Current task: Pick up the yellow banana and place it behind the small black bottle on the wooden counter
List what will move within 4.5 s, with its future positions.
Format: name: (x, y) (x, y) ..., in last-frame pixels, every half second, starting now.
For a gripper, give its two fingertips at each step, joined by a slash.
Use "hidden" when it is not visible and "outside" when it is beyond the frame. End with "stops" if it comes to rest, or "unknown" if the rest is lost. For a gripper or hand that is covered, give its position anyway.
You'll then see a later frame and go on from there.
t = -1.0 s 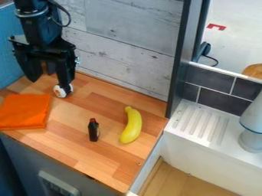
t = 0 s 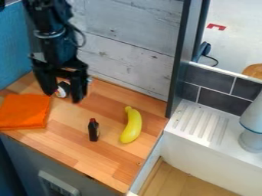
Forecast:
yellow banana: (133, 126) (133, 126) (133, 126) (133, 127) (132, 129) (132, 125) (132, 117) (95, 96) (77, 89) (89, 106)
black robot gripper: (50, 95)/(77, 103) (78, 102)/(103, 111) (107, 109)/(130, 119) (130, 115)/(151, 126) (130, 120)/(148, 130) (131, 118)/(147, 128) (133, 110)/(148, 120) (94, 88)/(110, 95) (76, 82)/(91, 88) (88, 100)/(103, 106)

